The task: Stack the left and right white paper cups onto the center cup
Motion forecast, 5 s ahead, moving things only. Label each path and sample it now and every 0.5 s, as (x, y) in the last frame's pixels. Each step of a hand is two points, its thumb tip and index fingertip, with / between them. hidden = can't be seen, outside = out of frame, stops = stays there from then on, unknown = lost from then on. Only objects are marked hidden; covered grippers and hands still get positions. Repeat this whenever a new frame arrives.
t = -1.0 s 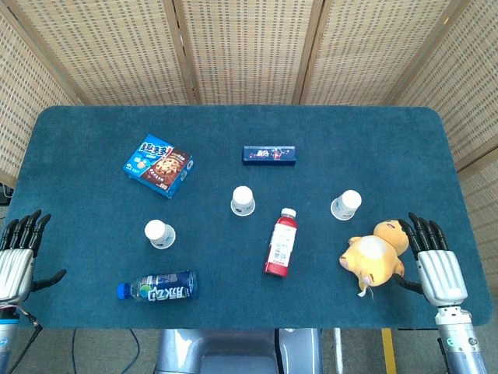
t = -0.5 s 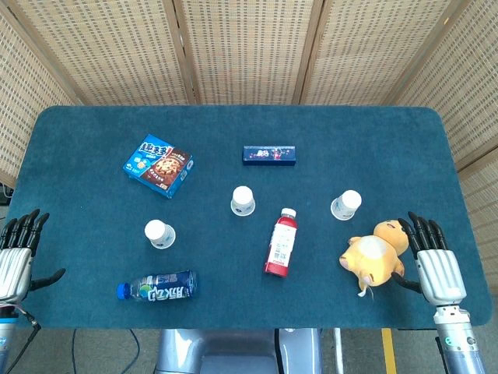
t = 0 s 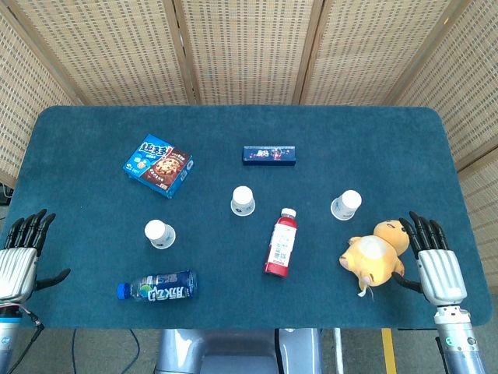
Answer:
white paper cup: (160, 235) (160, 235) (160, 235) (160, 235) (161, 234) (163, 233) (172, 214) (201, 191) (229, 187) (241, 192) (243, 199)
left robot hand: (69, 270)/(55, 214) (86, 258)/(82, 211) (112, 245)/(117, 206) (135, 242)/(144, 208) (146, 243)/(154, 213) (152, 242)/(161, 215) (162, 224)/(169, 198) (191, 201)/(198, 175) (220, 196)/(228, 171) (232, 199)/(243, 175) (237, 206)/(254, 168)
right robot hand: (392, 273)/(400, 218) (394, 272)/(402, 217) (395, 271)/(404, 217) (397, 270)/(408, 215) (399, 269)/(410, 214) (399, 269)/(411, 214) (401, 268)/(414, 213) (403, 267)/(417, 213) (404, 266)/(418, 212) (408, 265)/(423, 210) (410, 264)/(425, 210)

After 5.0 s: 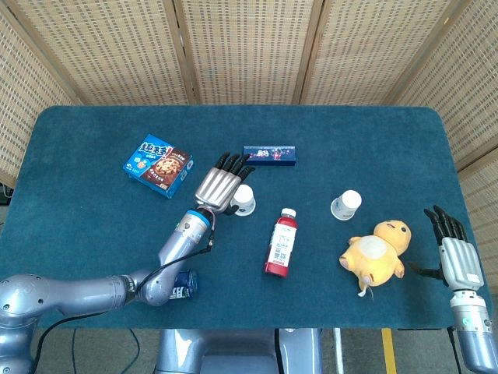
white paper cup: (345, 205) (345, 205) (345, 205) (345, 205) (345, 205) (345, 205) (344, 206) (334, 197) (299, 188) (262, 197) (251, 196)
left robot hand: (237, 206)/(254, 168) (191, 215)/(202, 171) (103, 252)/(101, 206) (92, 256)/(87, 211) (91, 254)/(86, 209) (93, 255)/(89, 210) (92, 253)/(88, 209) (90, 252)/(84, 208) stops
right robot hand: (410, 264)/(425, 210) (402, 265)/(416, 211) (384, 260)/(391, 209) (348, 228)/(342, 189) (355, 218)/(349, 182) (352, 218)/(349, 188) (347, 215)/(345, 192) (337, 207)/(335, 183) (303, 201)/(299, 175) (267, 209)/(261, 183) (256, 207)/(250, 182)

